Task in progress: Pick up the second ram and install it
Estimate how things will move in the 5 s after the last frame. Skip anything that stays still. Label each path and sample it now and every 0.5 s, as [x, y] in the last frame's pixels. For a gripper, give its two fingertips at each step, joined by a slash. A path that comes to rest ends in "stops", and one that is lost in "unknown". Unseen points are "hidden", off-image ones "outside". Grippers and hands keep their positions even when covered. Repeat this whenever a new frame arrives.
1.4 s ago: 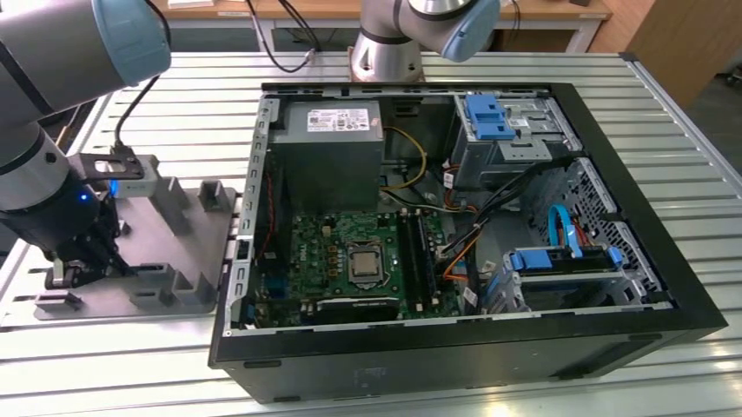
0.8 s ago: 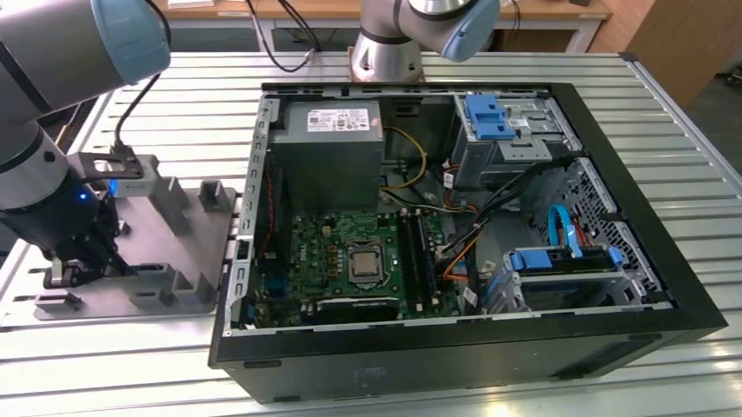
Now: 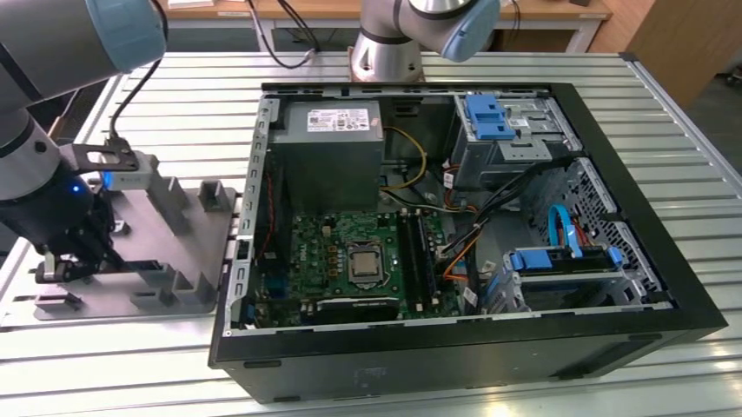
RAM stick: [107, 269] [105, 267] [104, 265] [102, 264] [101, 262] [100, 260] [99, 259] [97, 257] [96, 255] stops
gripper: [118, 271]/[117, 274] [116, 270]/[115, 272] [115, 268]/[114, 271] [114, 267]/[113, 270] [112, 266]/[111, 268] [111, 264]/[110, 267] [109, 263]/[109, 266] [108, 262]/[107, 264] [106, 260]/[105, 263] stops

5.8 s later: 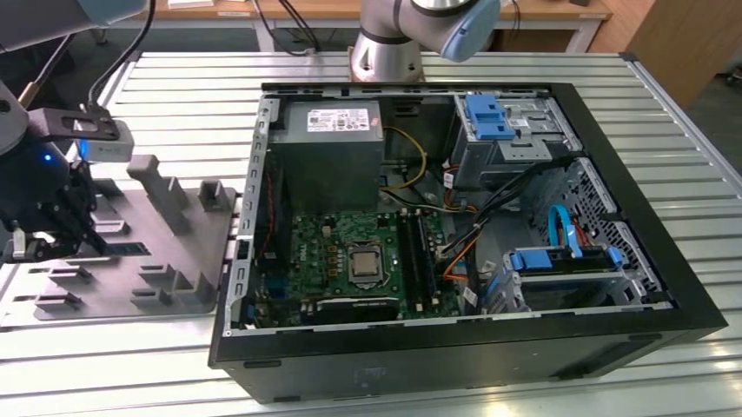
RAM stick: [90, 249] [89, 248] [88, 247] [87, 246] [86, 244] [85, 243] [83, 242] [82, 241] stops
gripper: [101, 255]/[99, 258] [99, 253]/[98, 256] [98, 252]/[97, 255] [97, 251]/[96, 254] [95, 250]/[94, 253] [94, 249]/[93, 251] [93, 248]/[92, 251] stops

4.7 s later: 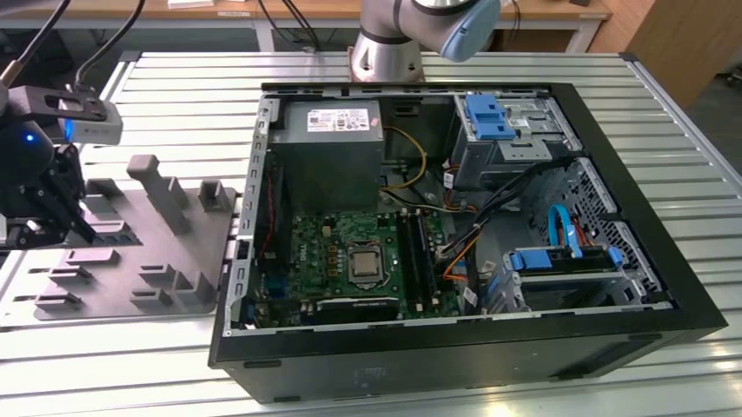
RAM stick: [79, 239] [77, 237] [74, 235] [68, 231] [59, 223] [48, 212] [36, 202] [24, 192] [13, 183] [2, 175] [0, 167]
gripper: [90, 245]/[89, 248] [89, 244]/[88, 247] [87, 242]/[86, 245] [83, 238]/[82, 241] [75, 230]/[74, 233] [63, 219]/[62, 222] [51, 208]/[50, 211] [41, 198]/[40, 201] [33, 190]/[31, 193] [26, 183]/[24, 186] [18, 176]/[16, 179]

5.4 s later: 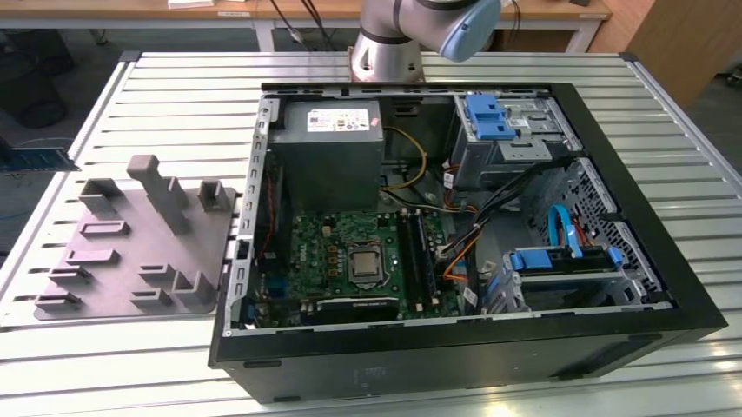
RAM stick: [0, 160] [0, 155] [0, 152] [0, 152] [8, 152] [38, 153] [68, 153] [96, 154] [116, 154] [137, 154] [157, 154]
gripper: [10, 169]/[8, 172] [4, 162]/[2, 165] [4, 162]/[1, 165] [14, 161]/[12, 165] [37, 161]/[35, 164] [64, 160]/[62, 164] [92, 160]/[90, 164] [118, 162]/[117, 165] [144, 162]/[143, 165] [168, 162]/[167, 165] [185, 161]/[184, 164]

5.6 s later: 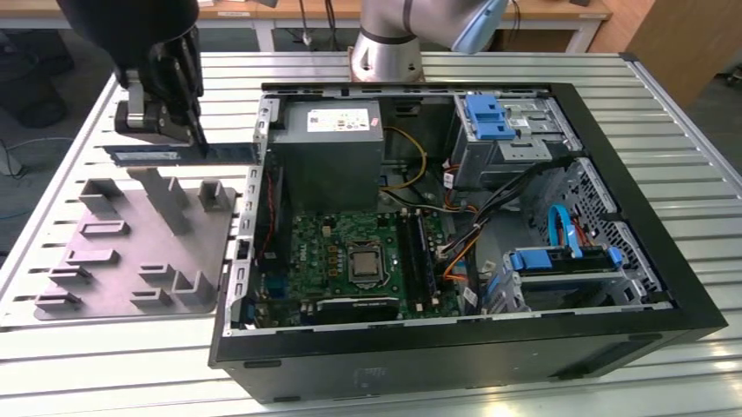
RAM stick: [182, 154] [193, 154] [204, 154] [215, 154] [227, 154] [238, 154] [256, 154] [276, 154] [299, 154] [319, 155] [340, 157]
gripper: [200, 161]/[199, 164] [210, 161]/[209, 164] [221, 161]/[220, 164] [231, 160]/[230, 163] [243, 160]/[242, 163] [253, 160]/[253, 163] [268, 160]/[268, 163] [291, 160]/[291, 163] [313, 161]/[313, 164] [333, 162]/[333, 165] [357, 162]/[357, 165]

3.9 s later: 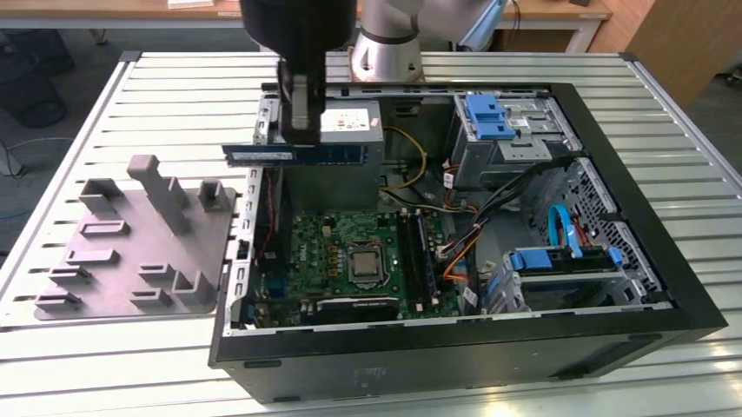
RAM stick: [294, 154] [315, 155] [336, 157] [356, 159] [362, 160] [369, 161] [375, 162] [378, 163] [378, 165] [378, 168] [377, 173]
gripper: [309, 161]/[309, 164] [329, 162]/[329, 164] [351, 162]/[351, 165] [368, 164]/[369, 167] [381, 170]/[382, 172] [388, 175]/[388, 178] [387, 169]/[388, 172] [387, 168]/[387, 171] [387, 168]/[387, 171] [386, 171]/[387, 174] [386, 176]/[386, 179]

